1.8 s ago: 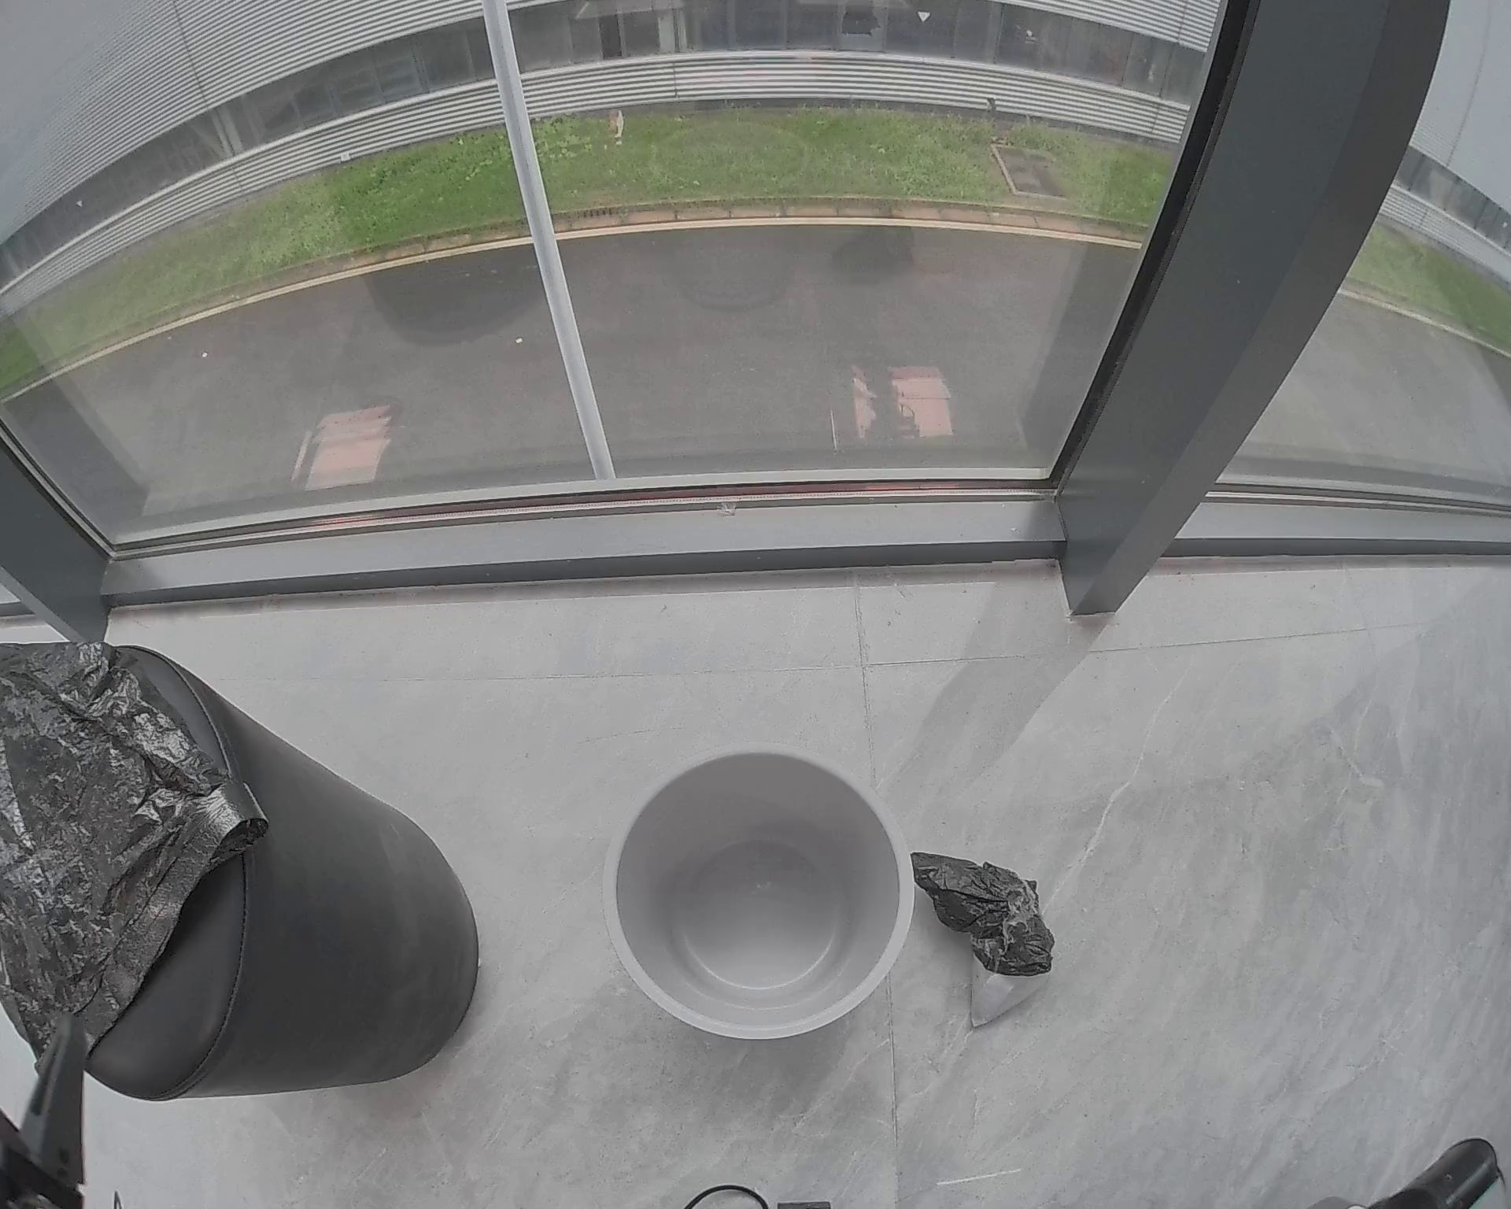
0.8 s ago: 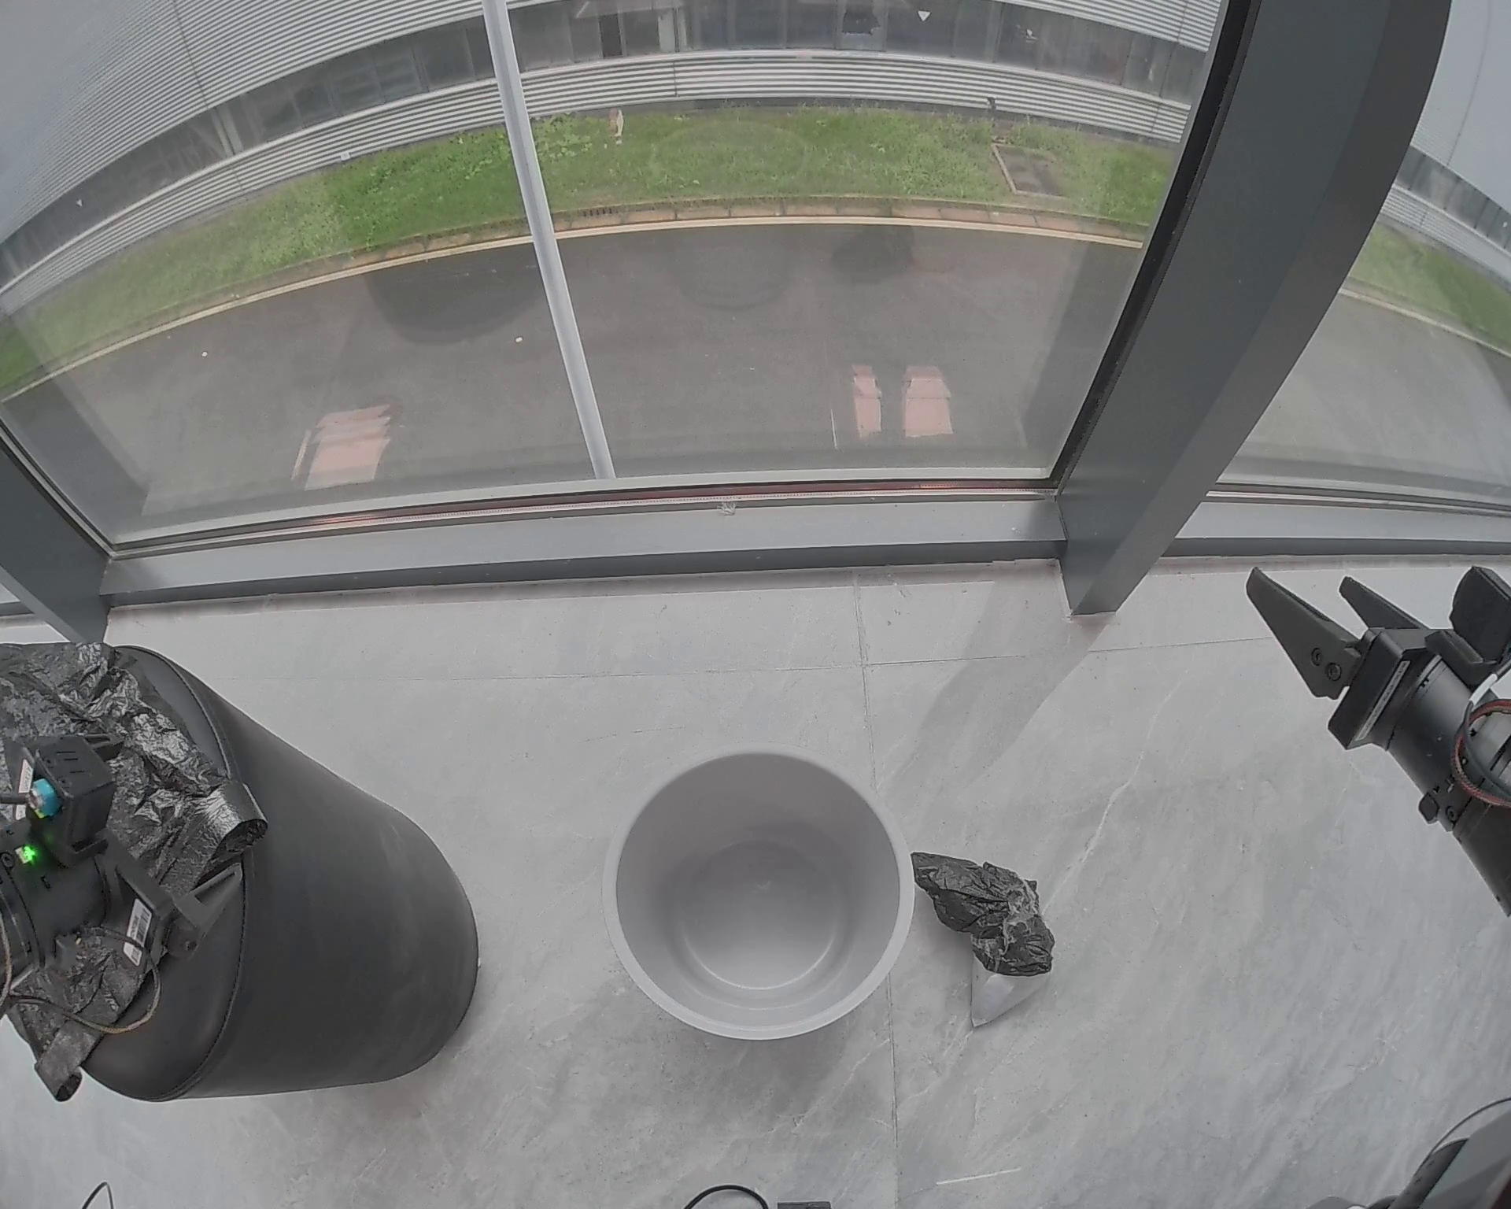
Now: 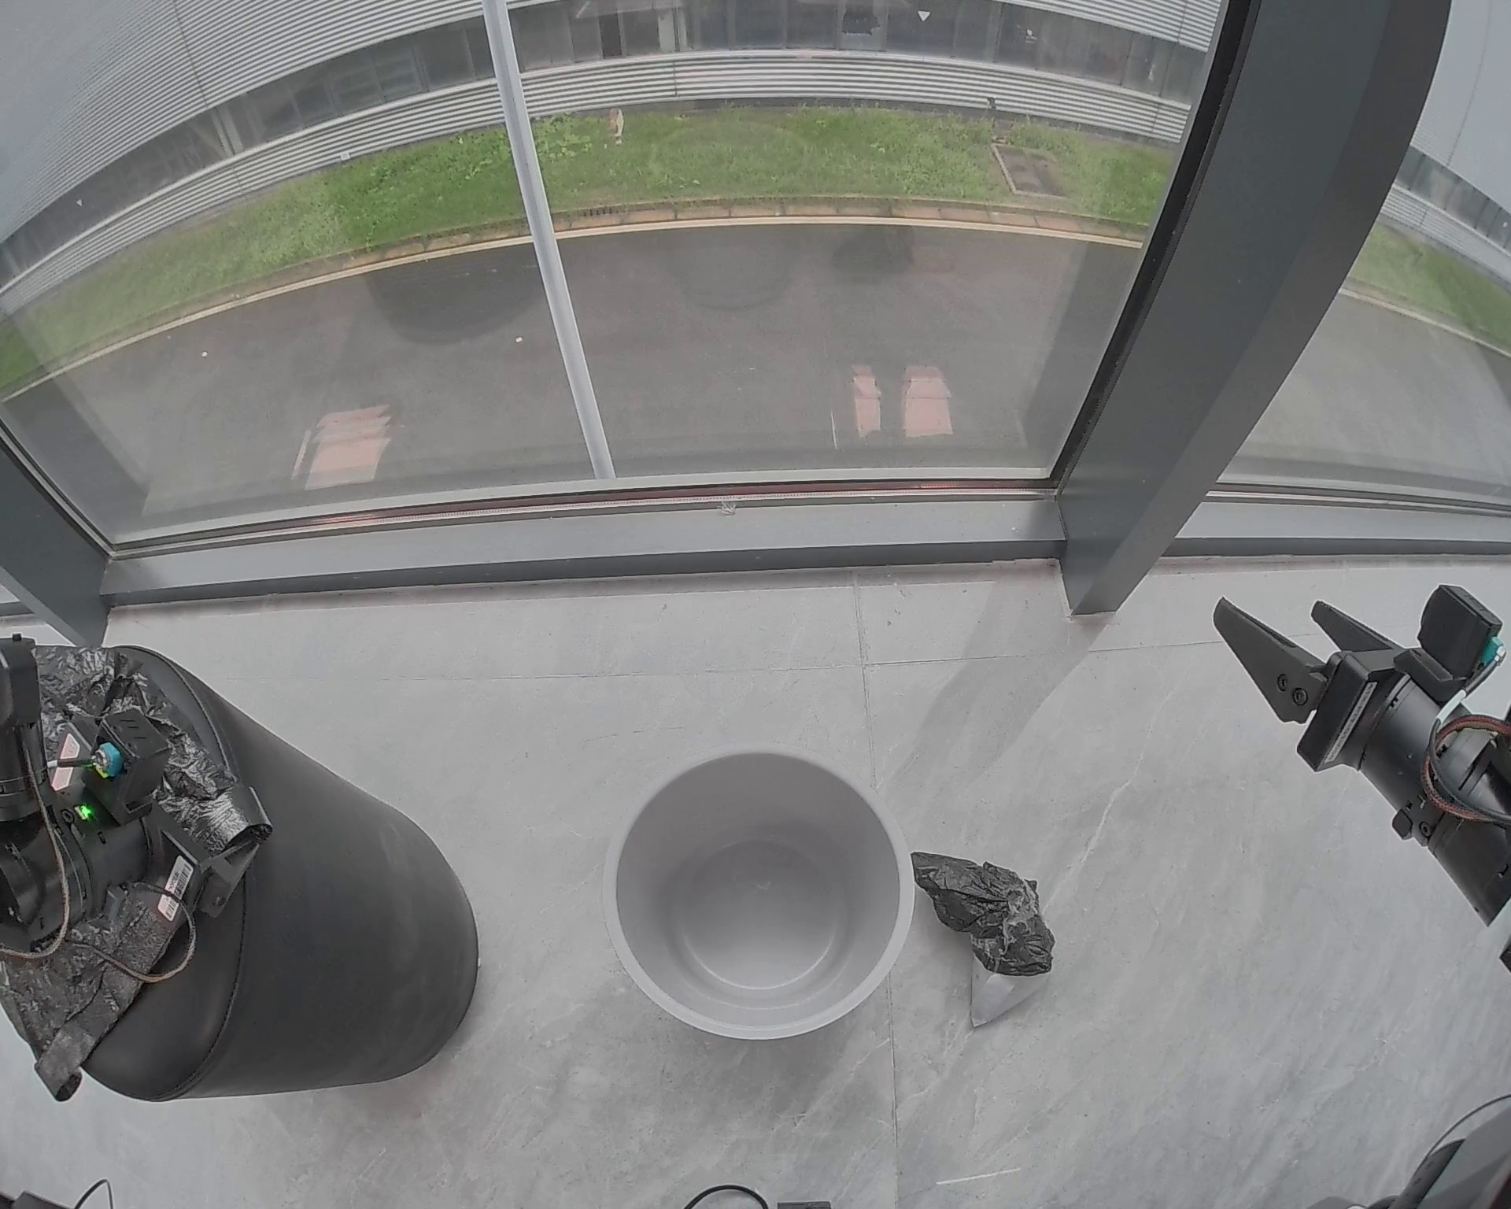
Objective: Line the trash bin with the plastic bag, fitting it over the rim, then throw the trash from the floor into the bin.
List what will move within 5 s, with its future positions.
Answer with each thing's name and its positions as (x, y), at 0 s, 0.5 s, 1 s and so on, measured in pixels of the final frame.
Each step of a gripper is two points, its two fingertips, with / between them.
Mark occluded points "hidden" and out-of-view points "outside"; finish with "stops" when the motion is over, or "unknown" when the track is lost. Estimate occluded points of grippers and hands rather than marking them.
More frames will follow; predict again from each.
black plastic bag: (102, 826) (100, 823) (114, 811) (186, 769) (308, 702) (504, 596) (700, 491) (786, 456) (778, 451) (765, 441) (764, 435)
robot's left gripper: (148, 738)/(253, 843) (182, 772)/(206, 796) (231, 777)/(236, 781) (320, 650)/(323, 652) (430, 386)/(434, 381) (708, 338)/(715, 332) (778, 315)/(785, 308) (767, 292)/(774, 284) (747, 281)/(754, 273) (738, 273)/(745, 265) (737, 271)/(744, 263)
robot's right gripper: (1228, 607)/(1318, 610) (1226, 607)/(1317, 611) (1228, 607)/(1319, 611) (1221, 633)/(1313, 629) (1169, 680)/(1266, 659) (1005, 665)/(1144, 622) (894, 655)/(1055, 594) (795, 747)/(961, 657) (753, 788)/(904, 707) (736, 763)/(879, 689) (755, 737)/(891, 674)

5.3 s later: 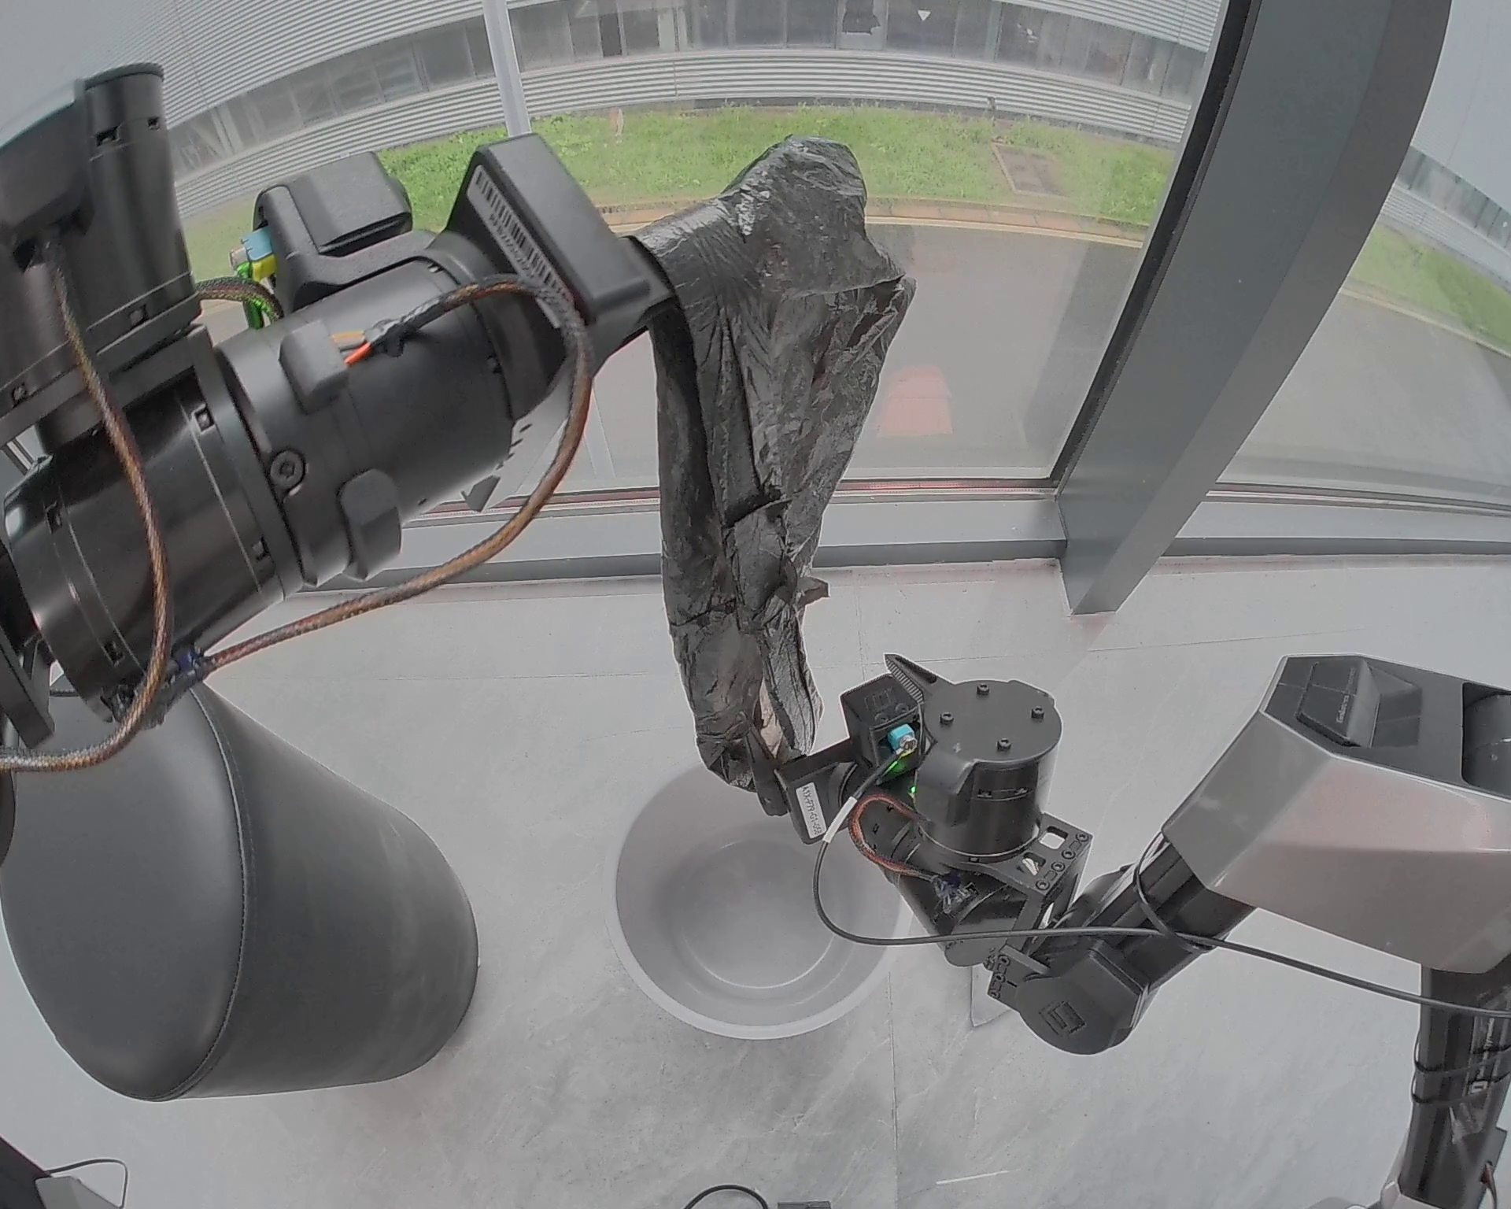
black plastic bag: (765, 430) (765, 435) (755, 559) (750, 677) (749, 790) (742, 883) (709, 892) (676, 902) (653, 904) (670, 881) (689, 878)
robot's left gripper: (737, 272)/(744, 264) (736, 272)/(743, 264) (704, 342)/(711, 335) (654, 516)/(660, 511) (609, 651)/(616, 648) (594, 708)/(601, 706) (578, 723)/(584, 721) (567, 732)/(574, 730) (522, 737)/(528, 735) (534, 753)/(540, 752) (567, 761)/(573, 760)
robot's right gripper: (754, 722)/(887, 664) (819, 703)/(825, 700) (840, 733)/(846, 730) (806, 867)/(812, 863) (824, 957)/(830, 953) (807, 979)/(813, 974) (768, 954)/(773, 950) (734, 962)/(739, 958) (654, 1029)/(659, 1025) (694, 991)/(700, 988) (711, 965)/(716, 963)

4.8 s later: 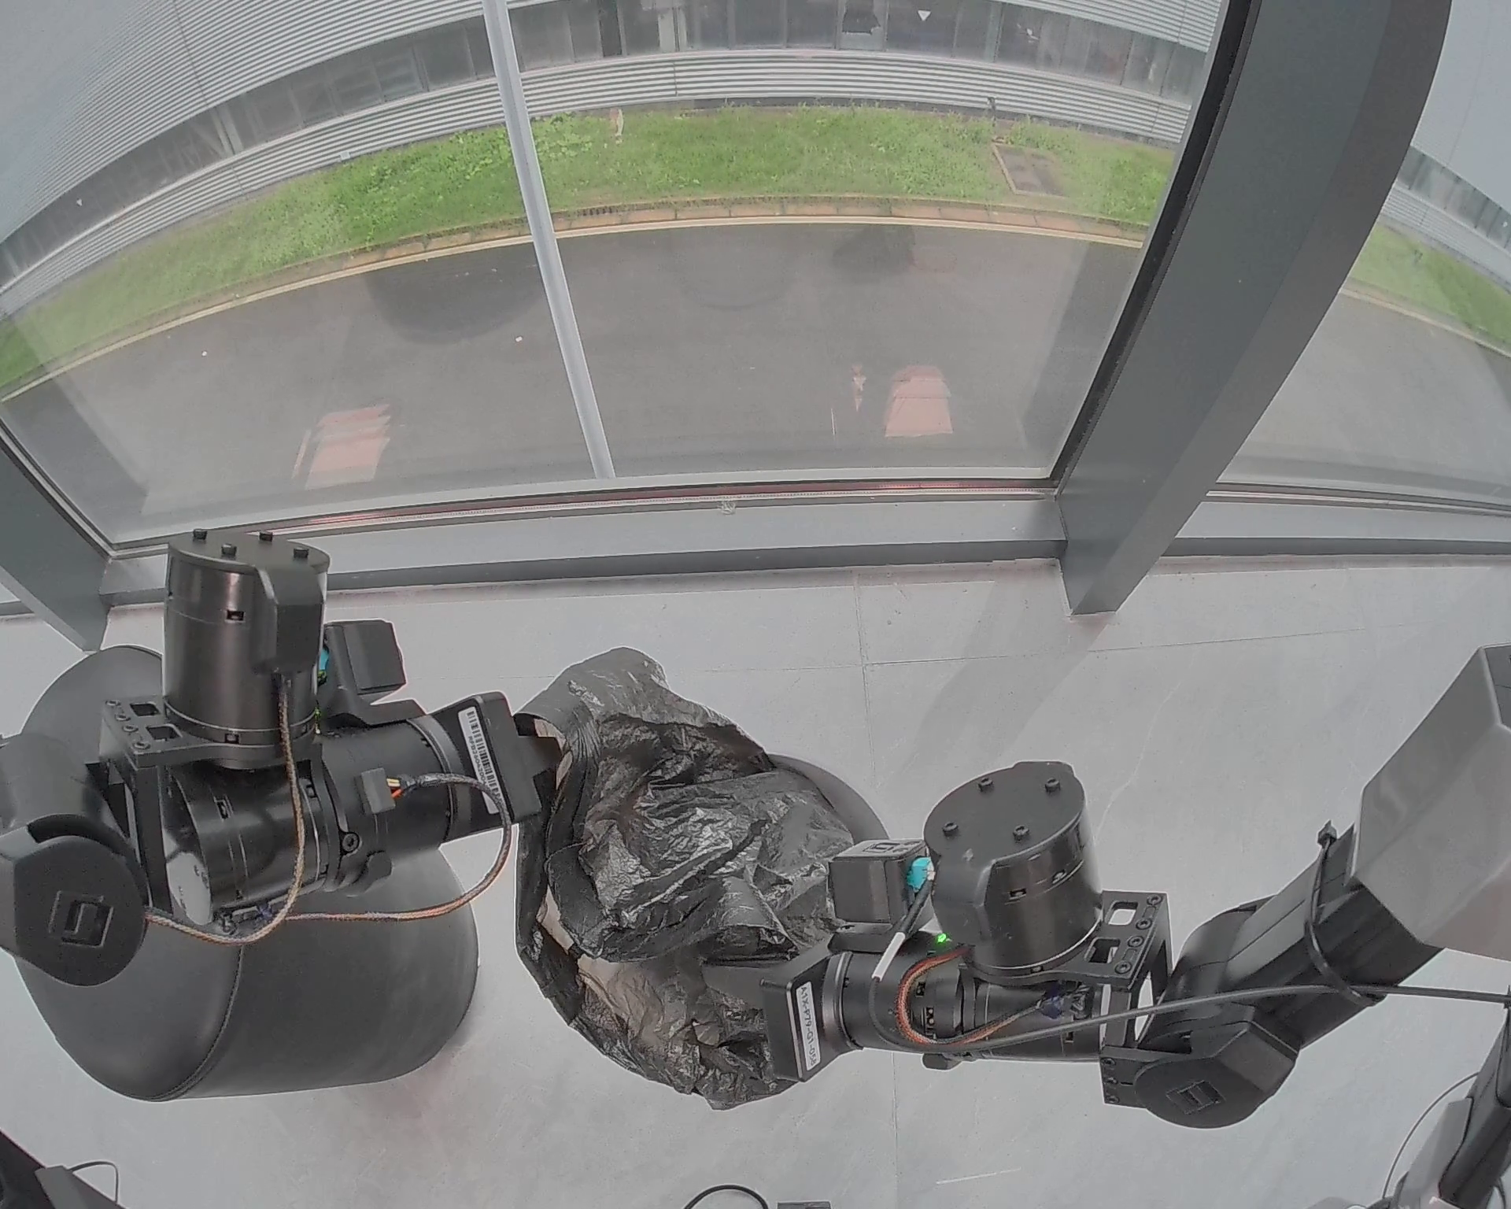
black plastic bag: (685, 874) (696, 885) (720, 878) (730, 883) (736, 902) (743, 917) (753, 935) (763, 933) (770, 914) stops
robot's left gripper: (556, 758)/(562, 756) (587, 774)/(592, 772) (628, 761)/(634, 759) (639, 789)/(645, 788) (630, 840)/(636, 838) (625, 877)/(630, 876) (620, 909)/(626, 907) (626, 911)/(632, 910) (633, 882)/(638, 881) (614, 860)/(619, 858) (603, 854)/(608, 853)
robot's right gripper: (709, 966)/(714, 963) (727, 950)/(732, 948) (772, 905)/(777, 904) (796, 916)/(801, 914) (826, 950)/(830, 948) (849, 981)/(853, 979) (860, 997)/(864, 995) (891, 975)/(895, 973) (907, 918)/(912, 916) (910, 877)/(915, 875) (917, 855)/(922, 853)

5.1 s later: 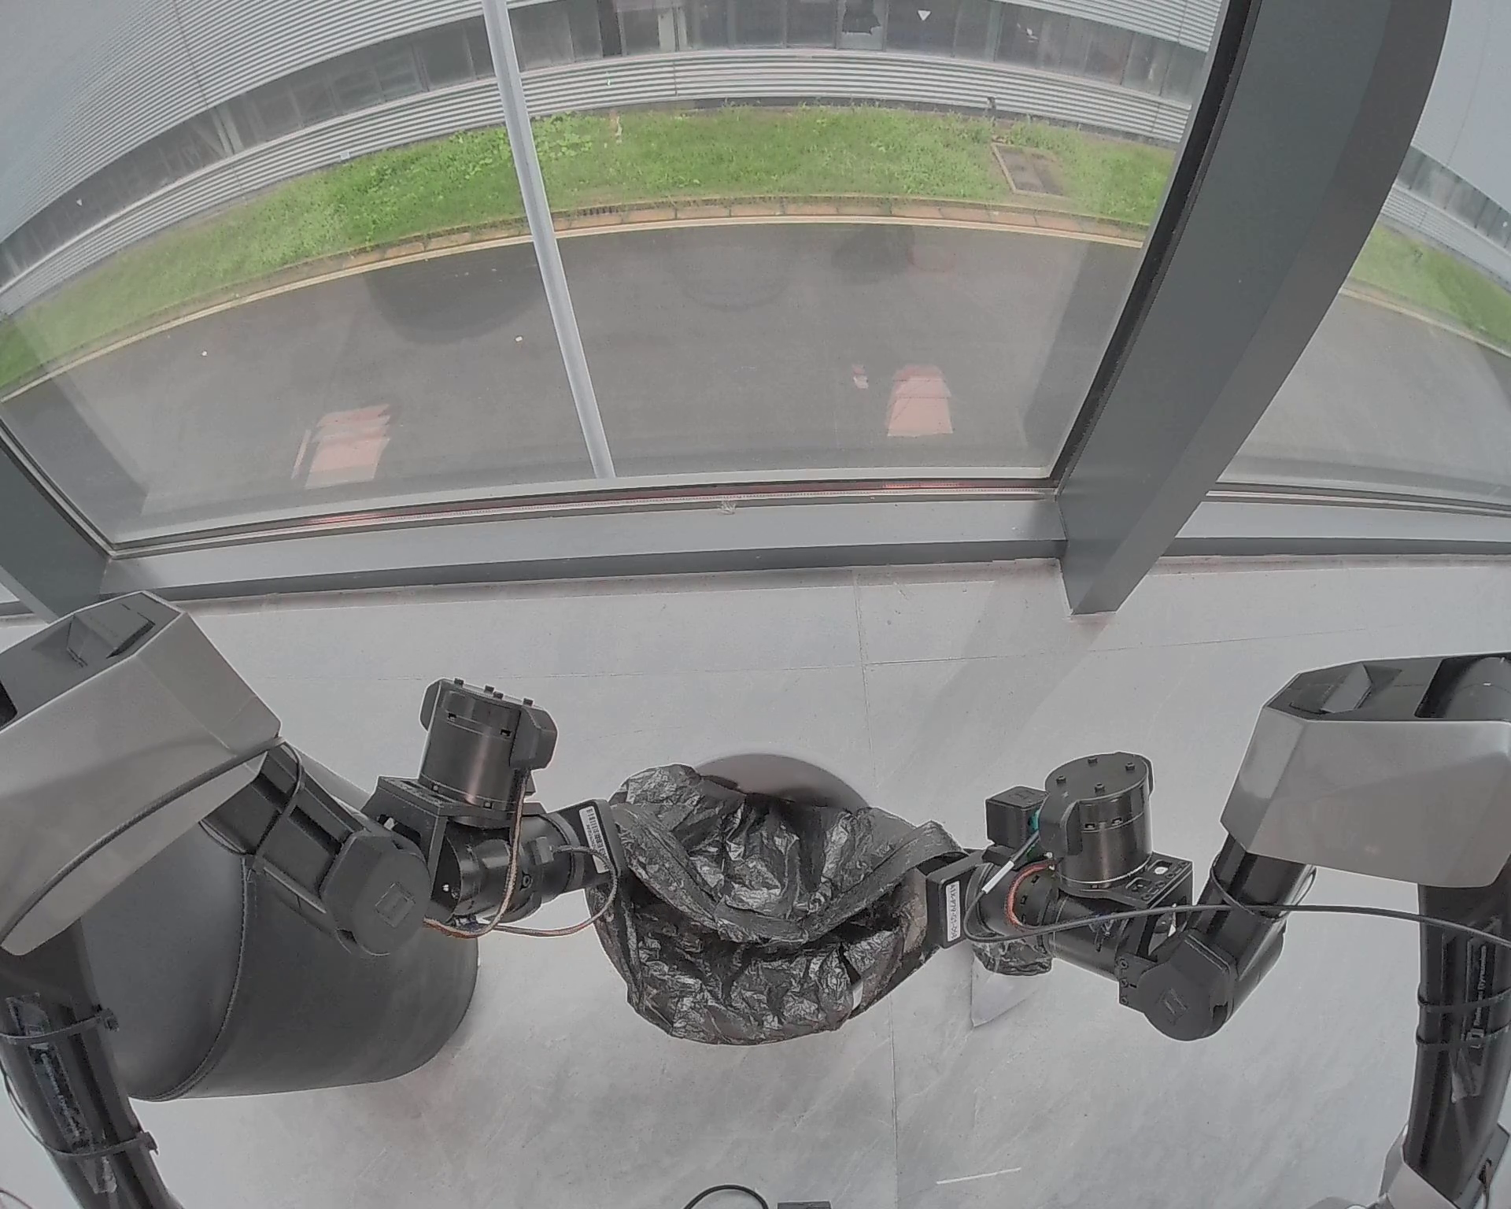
robot's right gripper: (920, 854)/(924, 852) (883, 879)/(964, 845) (884, 908)/(984, 848) (753, 946)/(857, 859) (724, 977)/(821, 896) (727, 965)/(823, 887) (752, 910)/(856, 842) (756, 864)/(867, 804) (730, 914)/(838, 846) (735, 915)/(838, 847) (765, 874)/(867, 811)

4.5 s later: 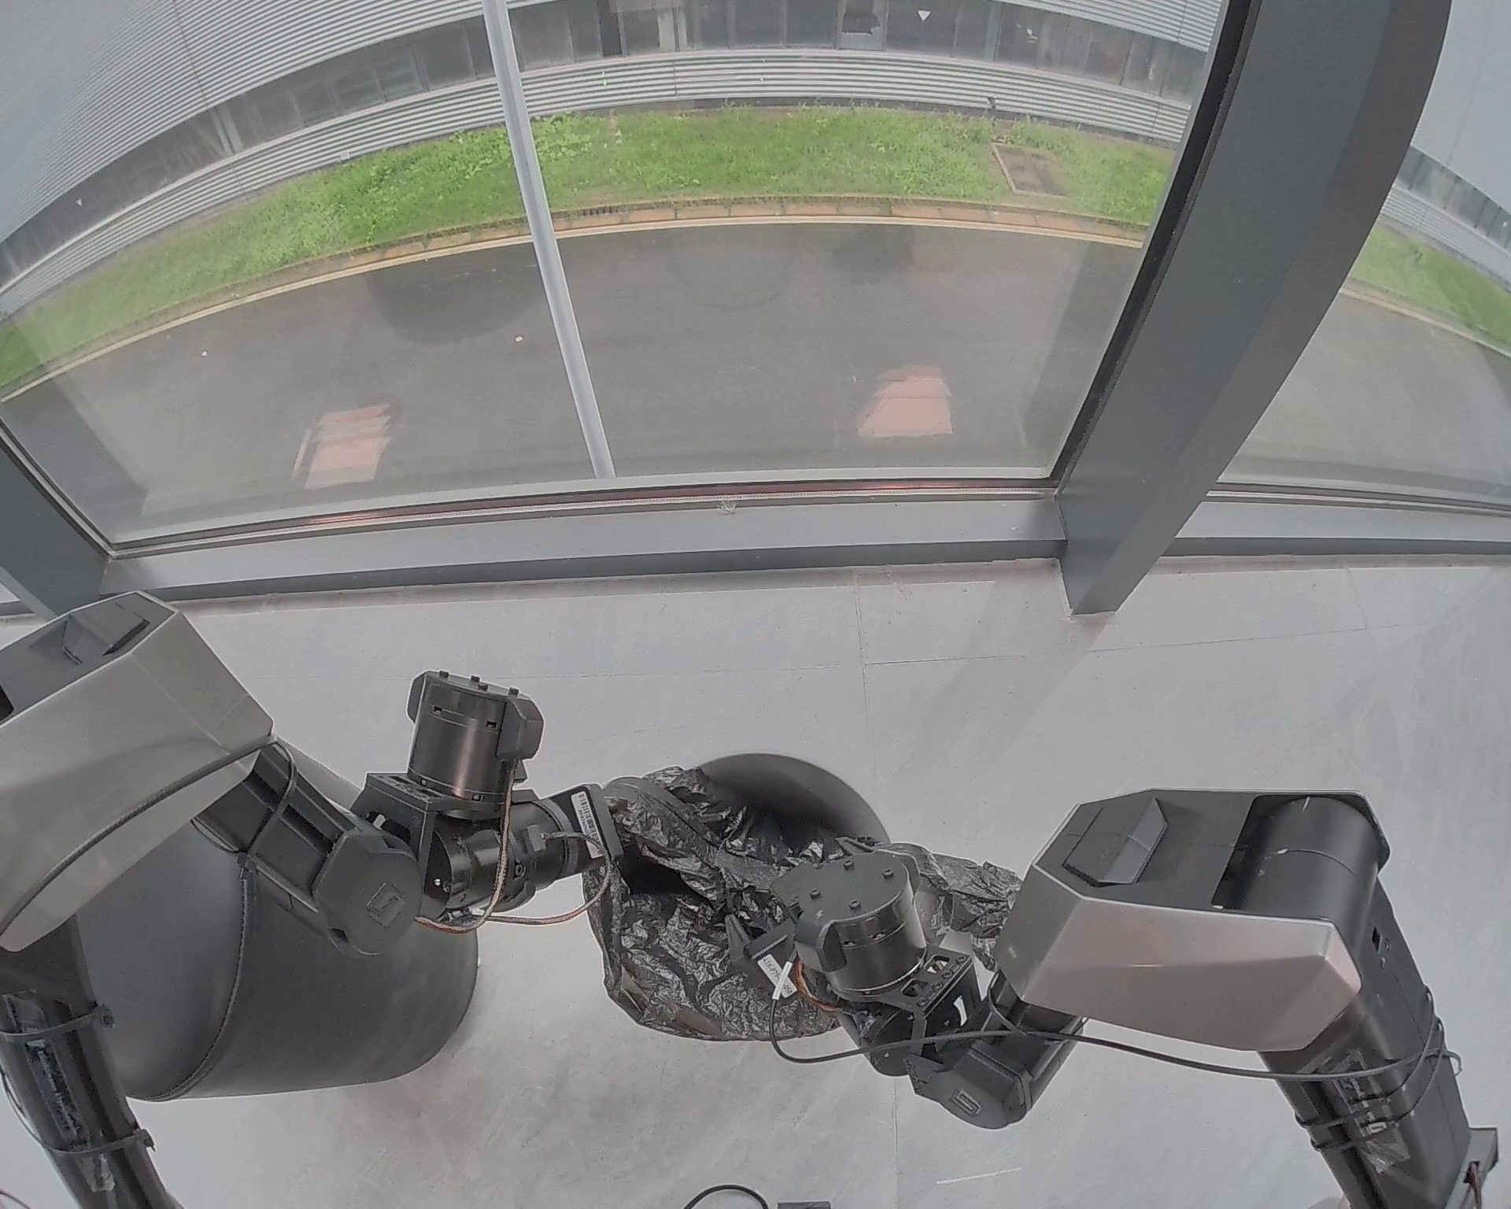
black plastic bag: (748, 904) (753, 893) (758, 881) (767, 872) (780, 858) (793, 846) (801, 843) (802, 843) (801, 842) (800, 841) (740, 873)
gray trash bin: (758, 895) (772, 881) (785, 867) (792, 860) (795, 858) (799, 854) (802, 852) (802, 852) (801, 852) (800, 852) (749, 879)
robot's left gripper: (599, 838)/(604, 836) (599, 838)/(604, 836) (601, 837)/(606, 836) (605, 835)/(609, 833) (625, 815)/(630, 813) (640, 791)/(645, 790) (647, 790)/(652, 788) (613, 800)/(703, 780) (591, 792)/(698, 771) (587, 796)/(689, 774) (576, 801)/(675, 776)
robot's right gripper: (735, 915)/(838, 847) (765, 874)/(867, 811) (781, 810)/(888, 751) (792, 777)/(902, 719) (816, 736)/(928, 683) (835, 691)/(947, 644) stops

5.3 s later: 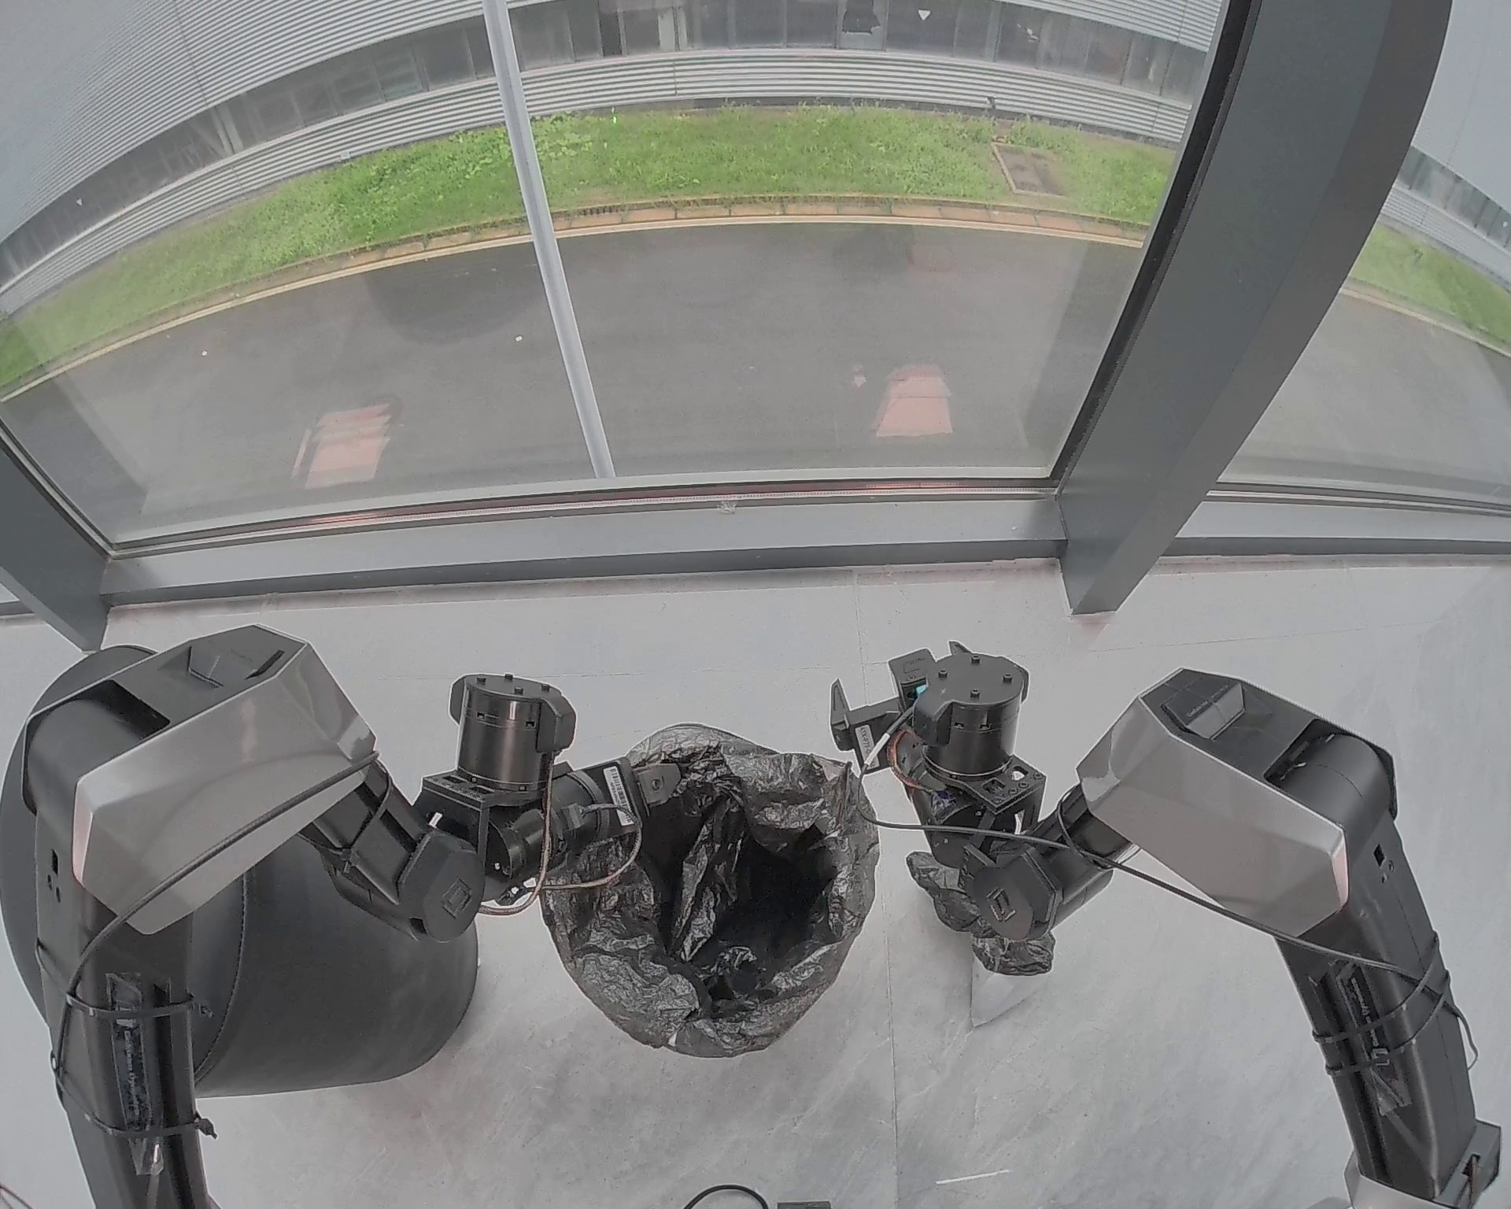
robot's left gripper: (575, 803)/(673, 776) (571, 795)/(671, 765) (556, 769)/(659, 734) (553, 769)/(656, 733) (554, 768)/(656, 732) (556, 770)/(658, 735) (557, 774)/(660, 739) (557, 779)/(660, 743) (544, 779)/(648, 740) (490, 750)/(593, 706) (454, 752)/(551, 706)
robot's right gripper: (843, 685)/(950, 651) (830, 714)/(942, 676) (760, 766)/(878, 709) (743, 801)/(855, 738) (750, 779)/(859, 721) (775, 751)/(884, 699) (789, 750)/(895, 703) (801, 754)/(905, 709) (796, 759)/(907, 710) (686, 815)/(804, 747) (609, 852)/(720, 782)

